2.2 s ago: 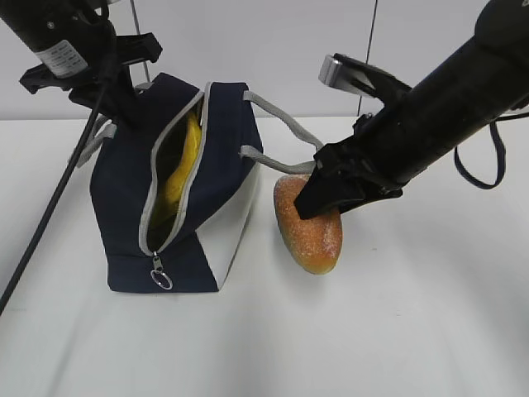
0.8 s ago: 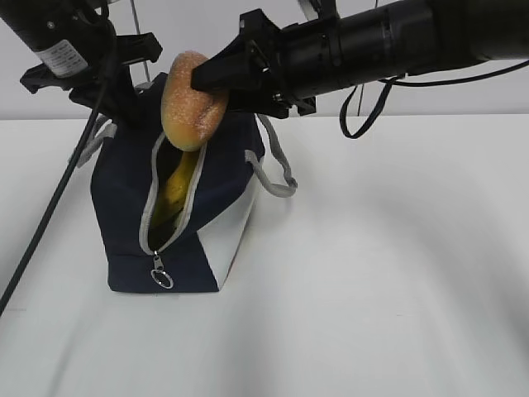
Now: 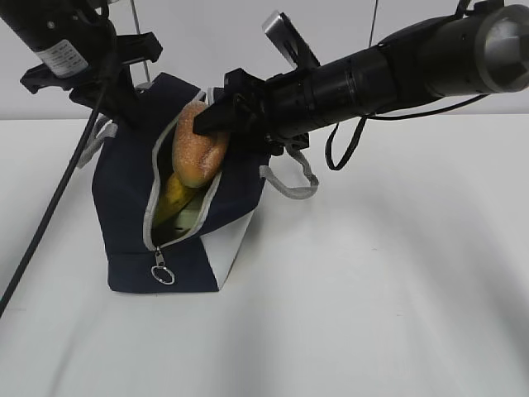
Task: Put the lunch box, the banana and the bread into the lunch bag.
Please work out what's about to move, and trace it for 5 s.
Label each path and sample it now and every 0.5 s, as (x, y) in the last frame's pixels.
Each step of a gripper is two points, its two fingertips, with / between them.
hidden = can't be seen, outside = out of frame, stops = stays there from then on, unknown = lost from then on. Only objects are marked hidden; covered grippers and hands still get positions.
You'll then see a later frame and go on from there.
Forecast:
navy lunch bag: (177, 185) (178, 185) (177, 185) (177, 185) (177, 185) (185, 184) (212, 182) (263, 178) (281, 173) (293, 153) (284, 161)
bread roll: (201, 144) (197, 177) (197, 189) (197, 189) (197, 189) (205, 188) (229, 186) (272, 183) (291, 181) (297, 167) (292, 173)
yellow banana: (181, 174) (179, 174) (182, 170) (182, 170) (182, 170) hidden hidden (263, 167) hidden (289, 147) hidden
robot's left gripper: (140, 124)/(140, 124) (141, 124)/(141, 124) (141, 124)/(141, 124) (141, 124)/(141, 124) (141, 124)/(141, 124) (146, 122)/(146, 122) (209, 119)/(209, 119) (252, 104)/(252, 104) (264, 99)/(264, 99) (266, 91)/(266, 91) (259, 92)/(259, 92)
robot's right gripper: (196, 127)/(219, 142) (184, 124)/(217, 147) (201, 95)/(232, 115) (227, 121)/(261, 134) (232, 140)/(259, 151) (241, 154)/(242, 154) (256, 136)/(256, 136) (303, 127)/(304, 127) (325, 123)/(325, 123) (326, 91)/(327, 91) (325, 114)/(325, 114)

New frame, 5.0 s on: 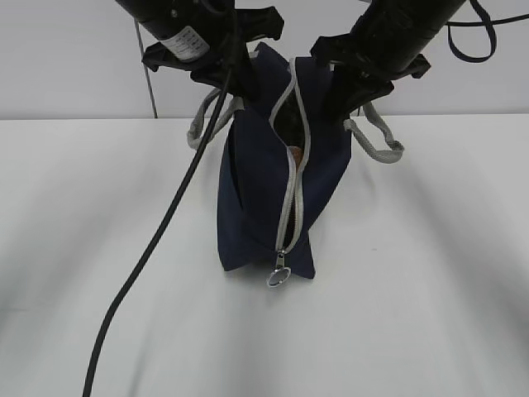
navy lunch bag: (283, 162) (278, 168) (274, 175) stops
bread roll: (292, 174) (287, 176) (283, 179) stops
robot's left gripper: (257, 92)/(257, 92) (252, 117)/(257, 116) (220, 107)/(262, 102) (166, 91)/(209, 90) (150, 107)/(193, 109) (129, 144)/(170, 154) (121, 165)/(160, 176) (123, 164)/(159, 174) stops
robot's right gripper: (325, 114)/(325, 114) (323, 116)/(331, 116) (300, 111)/(330, 115) (312, 86)/(345, 92) (314, 148)/(344, 148) (314, 258)/(337, 244) (315, 293)/(335, 274) (303, 313)/(321, 289) (294, 318)/(306, 286) (282, 331)/(293, 300) (275, 310)/(286, 279)

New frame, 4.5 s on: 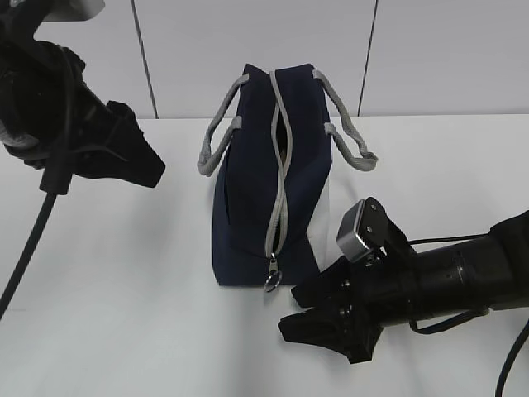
robot's right gripper: (283, 332)/(293, 301) (275, 311)/(286, 280) (270, 317)/(280, 289) (264, 307)/(273, 279) (260, 304)/(268, 275) (256, 302)/(264, 275) (264, 300)/(269, 285) (267, 297)/(271, 283) (268, 286)/(272, 278) (272, 293)/(272, 293) (282, 284)/(282, 284)

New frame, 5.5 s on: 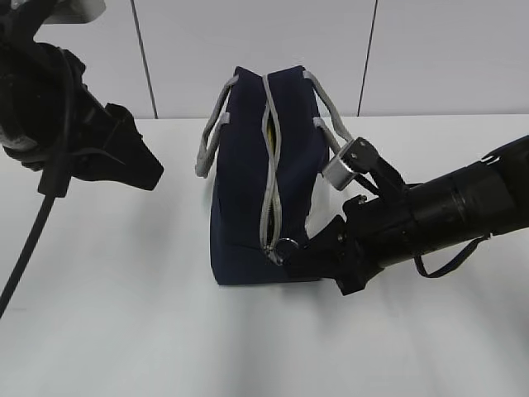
navy lunch bag: (268, 177) (268, 174) (269, 171) (266, 167) (263, 163) stops
robot's left gripper: (122, 167)/(155, 178) (123, 165)/(156, 176) (125, 162)/(157, 173) (126, 158)/(158, 169) (128, 156)/(159, 169) (148, 163)/(178, 176) (180, 130)/(210, 140) (189, 137)/(218, 146) (194, 145)/(219, 155) (215, 171)/(238, 181) (189, 133)/(208, 138)
robot's right gripper: (287, 269)/(287, 269) (287, 247)/(287, 247) (278, 216)/(278, 216) (268, 180)/(268, 180) (258, 135)/(258, 135) (255, 106)/(255, 106) stops

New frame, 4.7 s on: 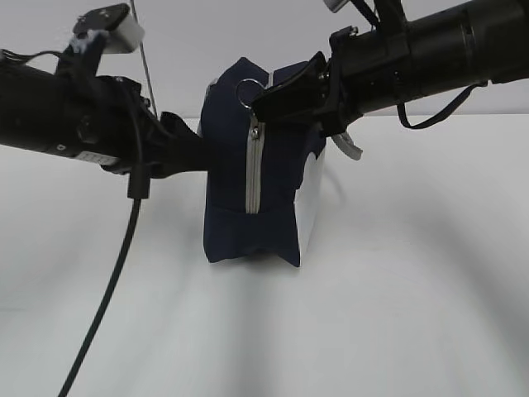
navy lunch bag: (260, 160) (260, 160) (260, 160) (260, 160) (260, 161) (259, 162) (259, 164) (259, 166) (259, 168) (261, 171) (261, 174)
robot's left gripper: (200, 152)/(222, 158) (199, 157)/(217, 165) (211, 150)/(230, 158) (215, 148)/(226, 152) (225, 153)/(226, 153) (225, 153)/(226, 153) (225, 158)/(225, 158) (227, 164)/(227, 164) (227, 171)/(228, 171) (232, 174)/(232, 174) (232, 188)/(232, 188)
robot's right gripper: (259, 106)/(259, 106) (258, 107)/(258, 107) (258, 108)/(258, 108) (258, 108)/(258, 108) (253, 92)/(253, 92) (258, 61)/(258, 61) (259, 66)/(259, 66) (261, 62)/(261, 62) (268, 58)/(268, 58) (279, 41)/(279, 41) (270, 37)/(270, 37)

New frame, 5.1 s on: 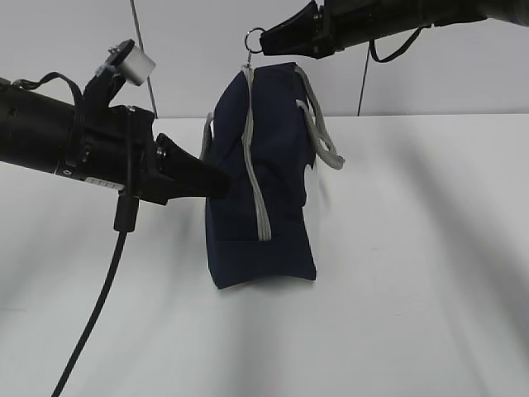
navy lunch bag: (261, 175) (263, 181) (263, 186) (261, 193) (260, 198) (260, 201) (260, 202) (261, 201) (263, 200) (260, 203) (260, 203)
robot's left gripper: (231, 191)/(232, 191) (233, 202)/(233, 202) (234, 208)/(235, 208) (230, 218)/(232, 220) (203, 176)/(227, 175) (191, 98)/(210, 80) (227, 101)/(240, 83) (240, 96)/(241, 96) (248, 84)/(248, 83) (248, 92)/(249, 92) (245, 94)/(246, 93)
robot's right gripper: (270, 41)/(270, 41) (275, 44)/(275, 44) (287, 41)/(287, 41) (280, 48)/(280, 48) (280, 50)/(280, 50) (282, 59)/(282, 59) (281, 61)/(281, 61) (282, 68)/(282, 68) (283, 71)/(283, 71) (281, 91)/(281, 91) (280, 92)/(280, 91)

